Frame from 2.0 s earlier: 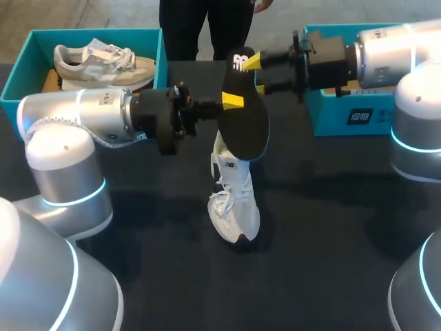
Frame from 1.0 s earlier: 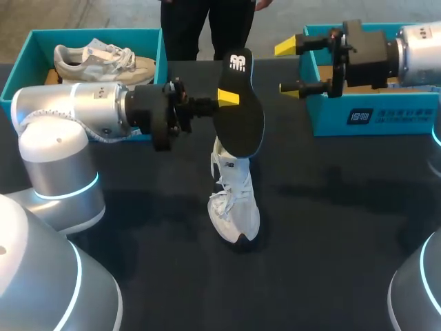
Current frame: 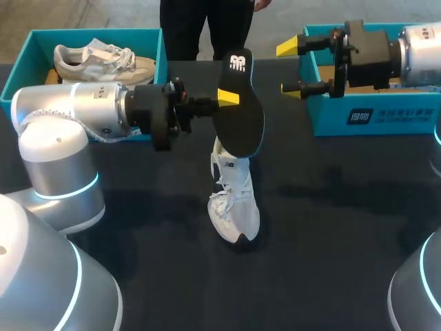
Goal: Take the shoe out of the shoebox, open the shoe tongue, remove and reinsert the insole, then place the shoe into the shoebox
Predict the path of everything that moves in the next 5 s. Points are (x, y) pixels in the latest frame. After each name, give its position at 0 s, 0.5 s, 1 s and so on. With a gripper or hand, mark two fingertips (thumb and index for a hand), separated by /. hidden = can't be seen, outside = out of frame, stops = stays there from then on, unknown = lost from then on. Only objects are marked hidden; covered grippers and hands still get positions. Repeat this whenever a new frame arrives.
black and blue insole: (239, 105) (239, 105) (239, 106) (237, 109) (229, 106) (232, 93) (232, 90) (230, 94) (228, 99) (230, 105) (231, 111)
human hand on the left: outside outside outside (200, 15)/(194, 20) (219, 51)/(213, 61) (203, 36)/(197, 44) outside outside outside outside outside
human hand on the right: (253, 2)/(254, 11) outside outside outside outside outside (239, 3)/(243, 6) outside outside outside outside
robot's left gripper: (239, 101)/(239, 103) (239, 101)/(239, 103) (239, 101)/(239, 103) (238, 104)/(238, 106) (231, 99)/(231, 102) (232, 92)/(232, 95) (233, 91)/(233, 93) (232, 99)/(232, 100) (228, 91)/(228, 91) (230, 92)/(229, 91) (231, 95)/(230, 93)
robot's right gripper: (277, 54)/(281, 87) (282, 72)/(287, 103) (302, 81)/(306, 110) stops

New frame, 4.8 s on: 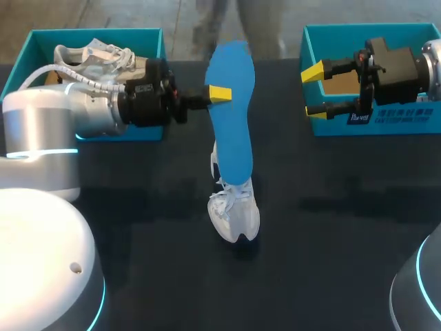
robot's right gripper: (302, 80)/(306, 110) (301, 82)/(306, 110) (278, 75)/(296, 100) (256, 67)/(285, 90) (241, 68)/(281, 87) (220, 63)/(265, 78) (202, 66)/(251, 76) (199, 71)/(249, 76) (199, 74)/(249, 75) (199, 74)/(250, 75) (199, 70)/(250, 73)

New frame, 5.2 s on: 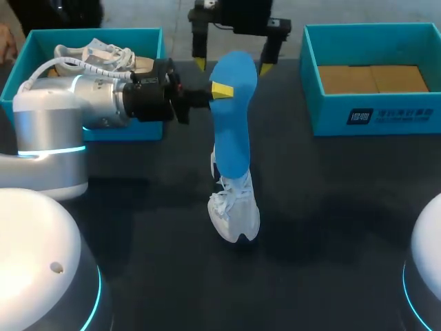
black and blue insole: (232, 111) (232, 111) (232, 111) (232, 111) (232, 111) (232, 111) (232, 111) (232, 111) (232, 111) (228, 105) (225, 98)
human hand on the left: (16, 52)/(10, 62) (50, 58)/(40, 69) (85, 64)/(71, 76) (86, 64)/(71, 76) (87, 63)/(73, 75) (217, 59)/(204, 70) (380, 55)/(366, 64) (385, 71)/(396, 78) (374, 63)/(385, 70) (282, 34)/(283, 36) (207, 10)/(202, 8)
robot's left gripper: (233, 94)/(233, 92) (233, 94)/(233, 92) (233, 94)/(233, 92) (233, 94)/(233, 92) (233, 94)/(233, 92) (233, 94)/(233, 92) (233, 94)/(233, 92) (233, 94)/(233, 92) (233, 94)/(233, 92) (229, 92)/(228, 91) (225, 97)/(225, 97)
robot's right gripper: (206, 68)/(257, 72) (228, 67)/(277, 74) (245, 60)/(289, 75) (260, 67)/(293, 88) (271, 75)/(293, 100) (279, 82)/(291, 108) (283, 85)/(289, 111) stops

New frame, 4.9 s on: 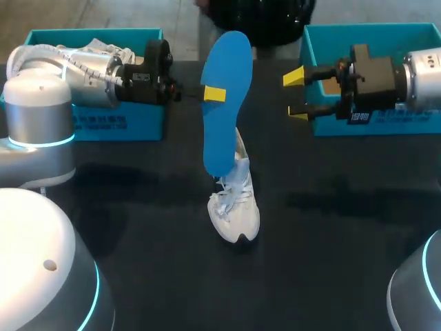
black and blue insole: (225, 99) (226, 95) (223, 97) (225, 107) (225, 105) (225, 105) (225, 112) (224, 103) (224, 97) (228, 97) (235, 96)
human hand on the left: (207, 10)/(202, 8) outside outside outside outside outside outside outside outside (56, 24)/(44, 34) (37, 30)/(28, 43)
robot's left gripper: (225, 95)/(225, 95) (226, 98)/(226, 99) (223, 96)/(223, 98) (226, 101)/(226, 103) (227, 100)/(227, 103) (227, 100)/(227, 103) (228, 104)/(228, 106) (224, 98)/(224, 99) (225, 93)/(225, 95) (228, 94)/(228, 96) (236, 92)/(237, 93)
robot's right gripper: (284, 83)/(288, 110) (284, 84)/(288, 110) (283, 83)/(288, 110) (283, 83)/(288, 110) (283, 83)/(288, 110) (283, 83)/(288, 110) (283, 83)/(288, 110) (283, 83)/(288, 110) (283, 83)/(288, 110) (272, 84)/(278, 112) (251, 85)/(258, 113)

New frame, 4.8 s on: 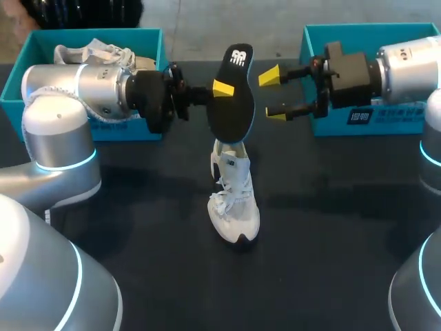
black and blue insole: (232, 97) (239, 95) (240, 94) (242, 95) (247, 94) (256, 80) (250, 61) stops
robot's left gripper: (233, 93)/(233, 94) (240, 89)/(241, 91) (242, 89)/(242, 90) (242, 90)/(243, 92) (233, 84)/(234, 105) (206, 88)/(205, 116) (194, 96)/(187, 117) stops
robot's right gripper: (260, 83)/(267, 111) (243, 93)/(248, 110) (242, 98)/(245, 109) (244, 104)/(244, 105) (248, 104)/(249, 105) (258, 94)/(258, 95) (253, 82)/(254, 82) stops

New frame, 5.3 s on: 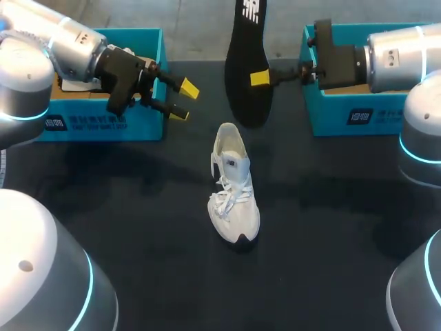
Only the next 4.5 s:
black and blue insole: (249, 58) (249, 58) (252, 58) (247, 65) (245, 68) (240, 72) (233, 79) (228, 86) (227, 90) (225, 95)
robot's left gripper: (196, 96)/(187, 115) (196, 97)/(186, 116) (197, 97)/(186, 119) (211, 97)/(199, 120) (218, 100)/(205, 123) (212, 101)/(200, 124) (212, 105)/(199, 128) (211, 108)/(199, 130) stops
robot's right gripper: (251, 80)/(251, 80) (251, 80)/(252, 80) (255, 78)/(255, 78) (249, 86)/(249, 85) (249, 84)/(249, 83) (243, 95)/(243, 95) (233, 101)/(233, 101) (231, 107)/(231, 107) (229, 112)/(229, 112) (227, 117)/(228, 117)

